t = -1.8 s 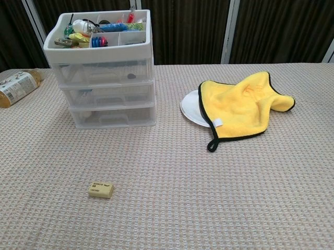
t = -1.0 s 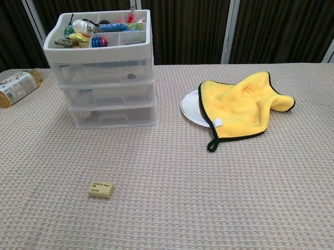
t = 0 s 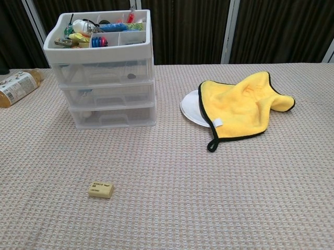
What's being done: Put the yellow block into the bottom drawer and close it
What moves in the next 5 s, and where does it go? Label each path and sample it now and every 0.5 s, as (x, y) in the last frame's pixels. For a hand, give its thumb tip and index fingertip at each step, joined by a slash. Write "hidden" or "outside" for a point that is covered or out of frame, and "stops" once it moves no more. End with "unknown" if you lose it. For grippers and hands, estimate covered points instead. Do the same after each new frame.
translucent plastic drawer: (115, 113) (115, 113) (115, 113) (115, 113) (115, 113) (115, 112) (115, 111) (116, 111) (117, 115) (117, 120) (117, 121)
left robot hand: outside outside (87, 121)/(99, 114) (104, 123)/(110, 120) (110, 126)/(115, 123) (117, 124)/(124, 122) (122, 122)/(129, 122) (125, 124)/(131, 122) (125, 132)/(131, 127) (117, 138)/(130, 133) (100, 131)/(121, 121)

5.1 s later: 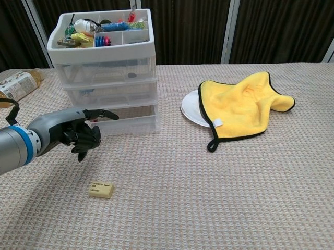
yellow block: (101, 190) (101, 190) (101, 190) (101, 190) (101, 190) (101, 190) (101, 190) (101, 190) (101, 190) (102, 181) (100, 146)
translucent plastic drawer: (117, 121) (117, 121) (117, 121) (118, 128) (118, 133) stops
left robot hand: (97, 129)/(118, 118) (77, 126)/(98, 119) (70, 128)/(89, 125) (70, 135)/(91, 137) (66, 138)/(89, 137) (67, 157)/(88, 138) (69, 178)/(88, 148) (79, 191)/(95, 165) (94, 196)/(106, 175) (101, 188)/(109, 174) (100, 152)/(106, 140)

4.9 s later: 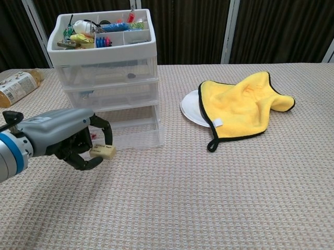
yellow block: (103, 152) (90, 123) (105, 137) (105, 137) (105, 137) (105, 137) (105, 136) (104, 129) (103, 122) hidden hidden
translucent plastic drawer: (117, 134) (117, 134) (117, 134) (117, 134) (117, 134) (117, 134) (117, 133) (116, 127) (116, 119) (116, 111) (116, 111)
left robot hand: (102, 158)/(109, 145) (89, 129)/(95, 117) (92, 127)/(106, 106) (84, 126)/(107, 108) (69, 159)/(106, 154) (75, 172)/(112, 167) (79, 180)/(116, 175) (81, 171)/(115, 166) (77, 157)/(108, 152) (71, 148)/(101, 142) (68, 145)/(100, 137)

